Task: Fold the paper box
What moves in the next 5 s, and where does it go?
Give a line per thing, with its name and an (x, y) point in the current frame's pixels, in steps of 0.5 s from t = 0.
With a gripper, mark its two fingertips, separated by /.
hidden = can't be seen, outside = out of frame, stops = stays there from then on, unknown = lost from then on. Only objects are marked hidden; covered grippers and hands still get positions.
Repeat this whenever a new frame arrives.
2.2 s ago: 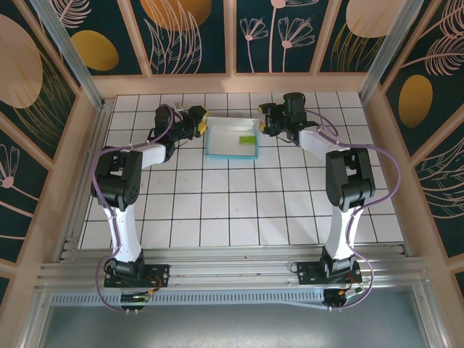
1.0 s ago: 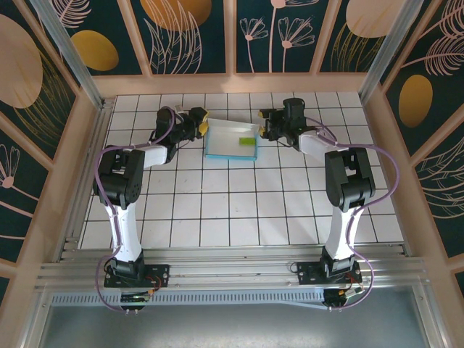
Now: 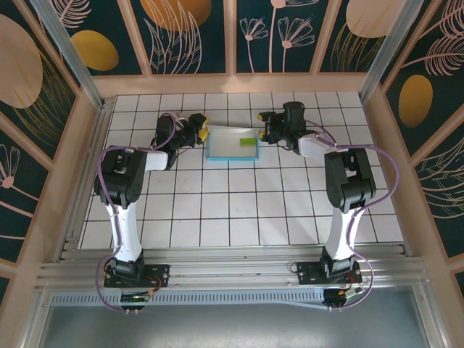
blue paper box: (233, 144) (233, 143) (233, 142) (233, 141) (233, 139) (234, 140) (236, 140) (237, 140) (242, 141) (246, 143) (245, 145)
small green block: (248, 141) (249, 141) (249, 140) (248, 140) (248, 139) (250, 139) (252, 138) (253, 137) (257, 137) hidden hidden
robot's left gripper: (208, 129)/(209, 119) (210, 128)/(209, 119) (211, 127)/(210, 117) (212, 123)/(211, 114) (212, 125)/(212, 115) (215, 130)/(214, 121) (217, 127)/(216, 117) (217, 127)/(216, 117) (218, 139)/(221, 129) (222, 147)/(227, 136) (222, 147)/(228, 135)
robot's right gripper: (258, 119)/(258, 131) (258, 119)/(258, 131) (258, 119)/(258, 131) (258, 119)/(259, 131) (259, 119)/(259, 132) (260, 119)/(261, 131) (261, 118)/(262, 130) (261, 118)/(262, 130) (265, 121)/(267, 133) (262, 115)/(266, 135) (269, 123)/(274, 142)

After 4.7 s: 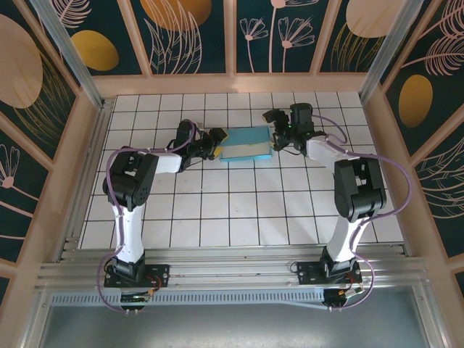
blue paper box: (246, 144) (245, 147) (245, 149) (245, 149) (244, 150) stops
robot's left gripper: (222, 147)/(227, 136) (222, 145)/(229, 132) (215, 150)/(224, 137) (213, 143)/(222, 135) (215, 147)/(220, 142) (208, 153)/(219, 144) (209, 136)/(220, 132) (217, 147)/(221, 145) (218, 153)/(221, 151) (212, 150)/(221, 146) (215, 158)/(220, 156)
robot's right gripper: (264, 119)/(269, 138) (272, 124)/(278, 143) (275, 126)/(283, 144) (272, 134)/(278, 141) (272, 148)/(274, 151) (273, 148)/(278, 154) (265, 142)/(273, 147) (270, 149)/(274, 151) (270, 156)/(273, 157) (269, 147)/(274, 149) (267, 157)/(270, 158)

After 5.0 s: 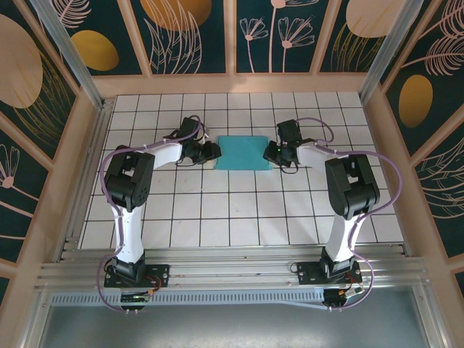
blue paper box: (243, 153) (244, 153) (243, 152) (247, 150) (248, 150) (248, 150) (247, 146) (245, 141) (242, 137) stops
robot's left gripper: (215, 158)/(220, 156) (211, 157)/(222, 153) (215, 156)/(226, 151) (208, 151)/(221, 143) (217, 155)/(228, 145) (230, 156)/(236, 148) (233, 153)/(235, 148) (230, 144)/(232, 140) (226, 142)/(228, 137) stops
robot's right gripper: (267, 157)/(270, 158) (267, 150)/(275, 153) (264, 153)/(269, 156) (270, 155)/(273, 157) (272, 155)/(274, 157) (272, 155)/(274, 157) (274, 149)/(279, 154) (249, 135)/(265, 129) (245, 168)/(257, 144) (244, 154)/(251, 138) (246, 147)/(250, 138)

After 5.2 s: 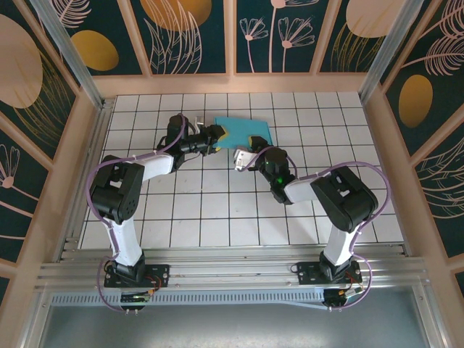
blue paper box: (243, 134) (240, 126) (227, 136) (233, 162) stops
robot's left gripper: (227, 139)/(228, 133) (209, 125)/(215, 109) (149, 104)/(174, 106) (171, 132)/(192, 151) (177, 136)/(195, 153) (178, 135)/(197, 149) (171, 134)/(191, 138) (177, 125)/(197, 128) (182, 133)/(201, 139) (184, 135)/(202, 141) (186, 137)/(203, 142)
robot's right gripper: (246, 146)/(250, 138) (249, 138)/(253, 132) (242, 144)/(243, 136) (239, 165)/(239, 158) (238, 168)/(238, 158) (238, 168)/(238, 151) (261, 132)/(274, 121) (273, 135)/(285, 135) (262, 147)/(269, 146) (259, 148)/(266, 147) (260, 150)/(266, 148)

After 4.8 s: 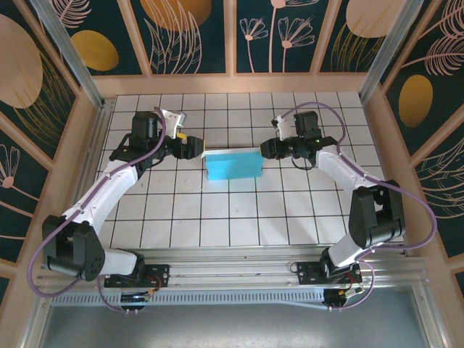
robot's left gripper: (186, 137)/(203, 142) (189, 139)/(205, 143) (192, 144)/(207, 147) (196, 148)/(208, 150) (201, 149)/(208, 150) (202, 151)/(207, 152) (202, 151)/(205, 152) (204, 152)/(205, 152) (205, 152)/(206, 152) (205, 153)/(206, 153) (205, 157)/(207, 157)

